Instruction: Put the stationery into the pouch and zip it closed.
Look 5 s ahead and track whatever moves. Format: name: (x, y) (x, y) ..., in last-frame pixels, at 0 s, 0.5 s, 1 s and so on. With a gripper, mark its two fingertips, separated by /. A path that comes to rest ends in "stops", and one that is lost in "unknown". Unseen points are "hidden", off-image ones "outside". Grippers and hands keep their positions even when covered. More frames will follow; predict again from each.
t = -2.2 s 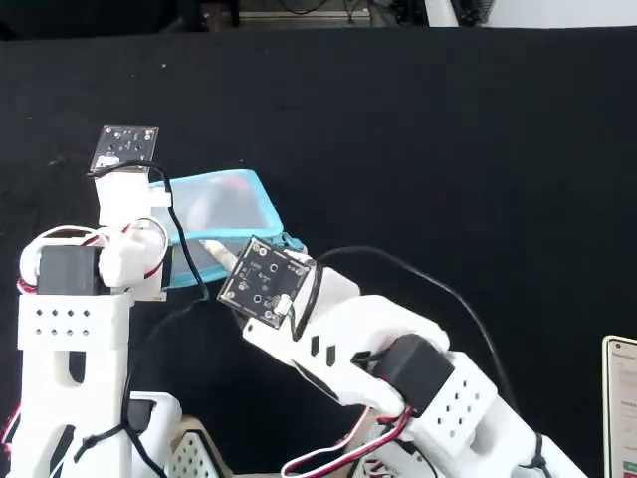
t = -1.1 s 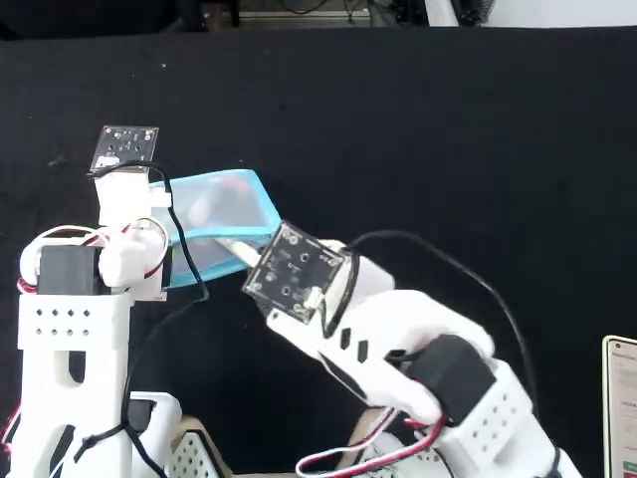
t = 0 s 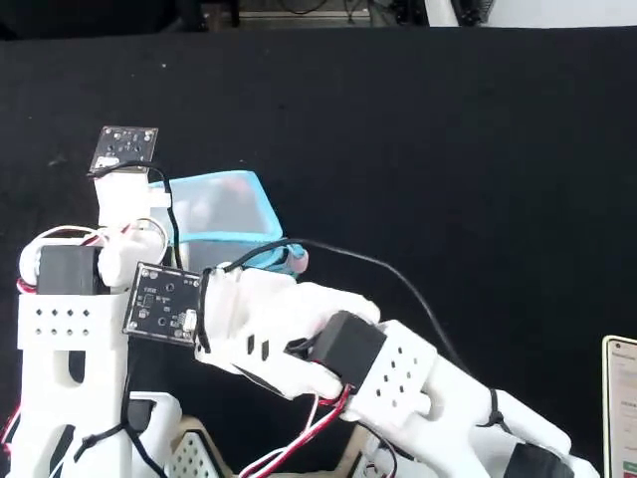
clear zipper pouch with blue trim: (209, 227) (209, 226) (199, 227) (188, 229) (186, 230) (186, 230) (186, 230) (186, 230) (186, 225) (184, 210) (186, 190)
white pen: (199, 251) (203, 225) (196, 224) (188, 226) (186, 226) (186, 226) (186, 226) (186, 226) (186, 223) (184, 214) (178, 200)
left gripper: (151, 237)/(156, 244) (151, 237)/(156, 244) (141, 237)/(147, 246) (131, 237)/(138, 245) (129, 237)/(136, 245) (129, 237)/(136, 245) (129, 237)/(136, 245) (130, 237)/(137, 245) (128, 229)/(136, 238) (116, 197)/(127, 206) (47, 161)/(83, 178)
right gripper: (196, 282)/(208, 261) (228, 294)/(251, 261) (254, 301)/(277, 256) (237, 294)/(274, 234) (240, 278)/(267, 236) (250, 262)/(259, 244) (245, 272)/(264, 239) (244, 262)/(259, 241) (255, 236)/(265, 218) (243, 209)/(253, 194) (220, 170)/(230, 157)

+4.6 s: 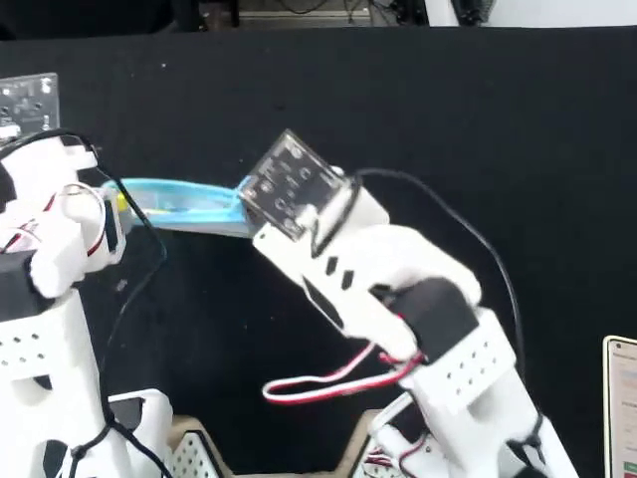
clear zipper pouch with blue trim: (183, 207) (186, 186) (185, 194) (169, 201) (167, 201) (167, 201) (168, 201) (161, 201) stops
white pen: (183, 212) (176, 197) (177, 201) (159, 192) (157, 193) (157, 193) (157, 193) (149, 192) (145, 192) (142, 193) (148, 194)
left gripper: (113, 191)/(125, 200) (30, 153)/(73, 172) (99, 194)/(145, 208) (66, 164)/(120, 164) (129, 254)/(187, 259) (108, 236)/(164, 234) (134, 251)/(192, 254) (123, 234)/(186, 232) (121, 229)/(182, 227) (124, 229)/(181, 230) (132, 230)/(180, 234)
right gripper: (241, 203)/(251, 189) (215, 161)/(225, 148) (208, 180)/(218, 166) (179, 213)/(189, 199) (179, 213)/(189, 199) (179, 213)/(189, 199) (180, 212)/(190, 198) (180, 214)/(190, 200) (178, 214)/(188, 200) (175, 214)/(185, 200) (181, 220)/(191, 205)

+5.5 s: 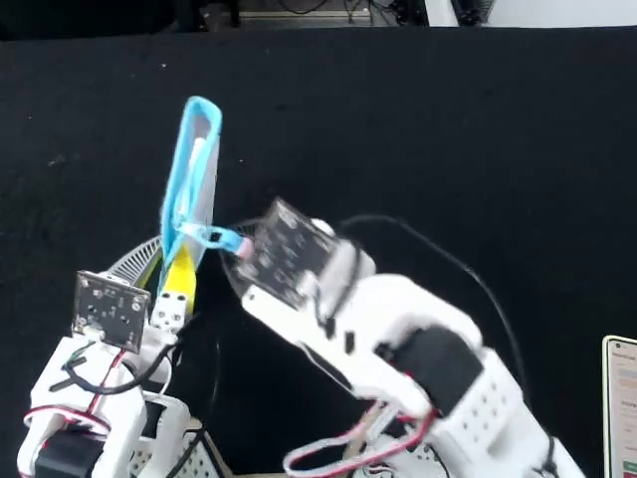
clear zipper pouch with blue trim: (189, 199) (196, 208) (203, 217) (210, 226) (210, 229) (210, 229) (210, 229) (210, 229) (210, 229) (211, 231) (214, 235)
white pen: (185, 192) (196, 203) (206, 214) (217, 225) (218, 228) (218, 228) (218, 228) (218, 228) (218, 228) (220, 230) (224, 234)
left gripper: (167, 236)/(182, 242) (175, 246)/(188, 253) (182, 257)/(195, 265) (189, 267)/(201, 276) (190, 273)/(203, 282) (190, 273)/(203, 282) (190, 273)/(203, 282) (190, 273)/(203, 282) (191, 273)/(203, 282) (195, 272)/(207, 283) (204, 274)/(214, 286)
right gripper: (220, 250)/(229, 227) (220, 268)/(233, 238) (221, 286)/(236, 249) (221, 304)/(240, 260) (221, 310)/(239, 267) (221, 309)/(234, 279) (221, 303)/(234, 273) (222, 296)/(235, 267) (229, 287)/(238, 264) (259, 244)/(267, 228) (288, 201)/(299, 188)

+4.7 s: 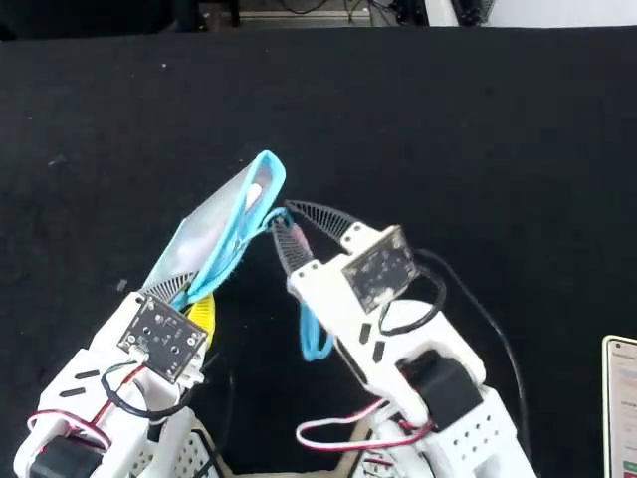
clear zipper pouch with blue trim: (212, 233) (215, 237) (217, 239) (218, 235) (199, 208) (188, 186) (215, 181) (238, 185) (245, 201) stops
white pen: (222, 231) (225, 236) (227, 238) (226, 234) (201, 211) (185, 192) (212, 188) (233, 193) (237, 207) stops
left gripper: (198, 272)/(209, 284) (208, 276)/(218, 288) (210, 277)/(219, 289) (211, 273)/(221, 286) (184, 246)/(197, 256) (174, 222)/(189, 231) (233, 210)/(246, 219) (283, 216)/(296, 227) (273, 225)/(309, 236) (203, 245)/(232, 254) (170, 272)/(188, 276)
right gripper: (274, 218)/(285, 202) (298, 190)/(309, 178) (317, 164)/(328, 155) (316, 145)/(326, 136) (304, 177)/(333, 155) (302, 211)/(342, 181) (338, 248)/(362, 232) (371, 266)/(383, 260) (375, 261)/(387, 257) (363, 261)/(374, 256) (359, 282)/(371, 276)

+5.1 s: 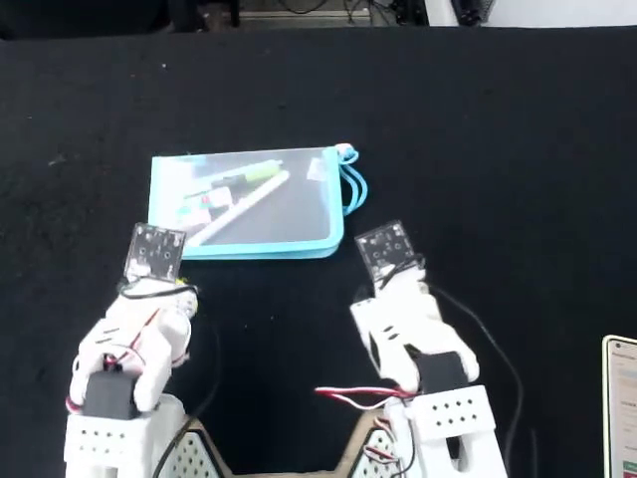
left gripper: (167, 277)/(183, 281) (175, 298)/(188, 302) (175, 306)/(187, 311) stops
right gripper: (359, 288)/(371, 282) (383, 293)/(395, 289) (388, 307)/(400, 304) (387, 318)/(399, 315) stops

